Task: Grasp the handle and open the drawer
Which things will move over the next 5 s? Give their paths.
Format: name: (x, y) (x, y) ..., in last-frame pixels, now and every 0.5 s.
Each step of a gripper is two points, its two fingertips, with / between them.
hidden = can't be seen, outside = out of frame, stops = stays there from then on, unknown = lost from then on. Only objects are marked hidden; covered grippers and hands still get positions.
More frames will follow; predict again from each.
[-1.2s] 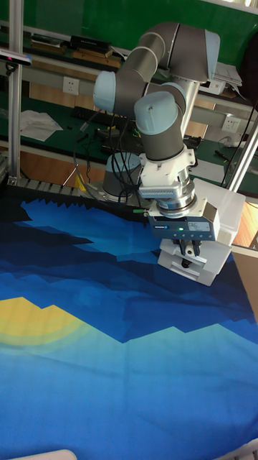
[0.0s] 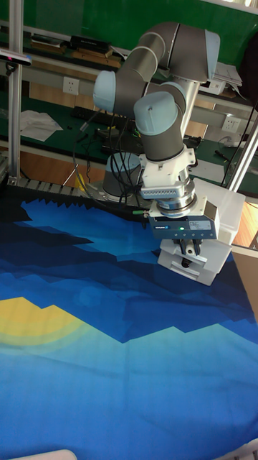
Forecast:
translucent white plastic drawer: (197, 251) (197, 253) (196, 254) (196, 255) (197, 256) (198, 257) (198, 260) (198, 262) (198, 263) stops
robot gripper: (184, 254)/(198, 255) (183, 256)/(197, 257) (182, 258)/(197, 259) (182, 260)/(196, 260) (183, 260)/(197, 261) (183, 262)/(198, 263) (183, 266)/(197, 267) (182, 269)/(197, 270) (182, 272)/(197, 273) (182, 274)/(197, 274) (182, 274)/(198, 275)

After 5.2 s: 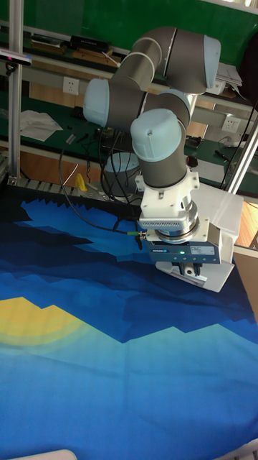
robot gripper: (183, 274)/(198, 275) (183, 275)/(198, 276) (184, 275)/(199, 276) (184, 276)/(200, 276) (186, 277)/(201, 277) (186, 277)/(201, 277) (187, 277)/(202, 278) (187, 279)/(202, 279) (187, 280)/(204, 280) (184, 281)/(207, 280) (176, 283)/(206, 282)

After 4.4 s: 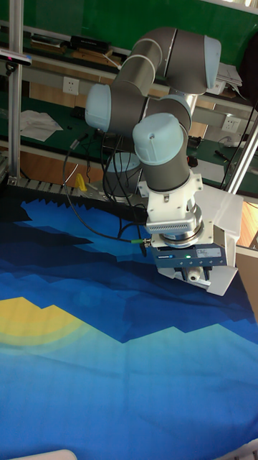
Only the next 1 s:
robot gripper: (185, 281)/(207, 280) (177, 282)/(206, 281) (173, 277)/(207, 277)

